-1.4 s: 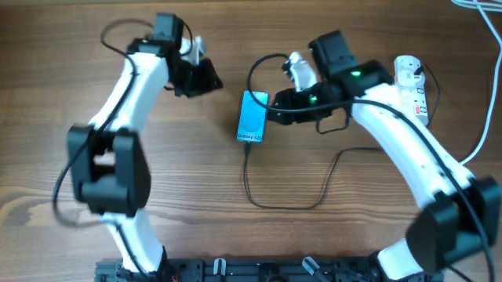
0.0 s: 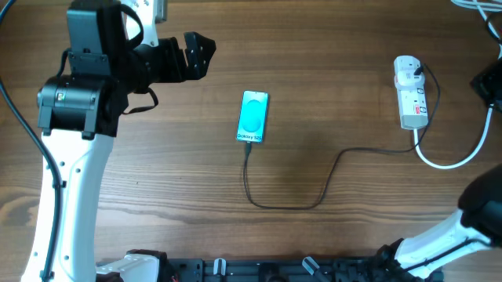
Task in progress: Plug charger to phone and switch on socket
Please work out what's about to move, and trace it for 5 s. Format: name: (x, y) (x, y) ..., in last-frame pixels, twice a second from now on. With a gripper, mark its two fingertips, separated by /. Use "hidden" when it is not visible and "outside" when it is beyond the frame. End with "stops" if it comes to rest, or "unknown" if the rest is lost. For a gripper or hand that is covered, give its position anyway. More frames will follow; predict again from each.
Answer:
robot's right gripper: (475, 82)/(475, 83) (440, 84)/(440, 84) (424, 91)/(425, 92) (422, 88)/(422, 88) (421, 89)/(421, 89) (419, 91)/(419, 91) (466, 92)/(466, 92) (409, 81)/(411, 81) (382, 142)/(421, 153) (377, 134)/(420, 135) (365, 155)/(411, 149)

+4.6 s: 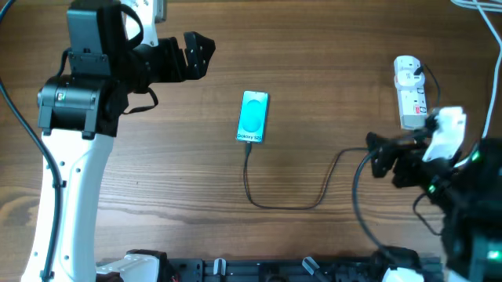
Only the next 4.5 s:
robot's left gripper: (172, 49)/(212, 46) (171, 49)/(212, 46) (171, 49)/(212, 46) (171, 49)/(212, 46) (171, 49)/(212, 46) (163, 52)/(206, 48) (156, 125)/(199, 140) (147, 139)/(192, 153) (151, 144)/(193, 157) (152, 144)/(193, 157)
robot's right gripper: (369, 136)/(413, 133) (369, 153)/(416, 147) (372, 139)/(422, 131) (359, 147)/(403, 141) stops

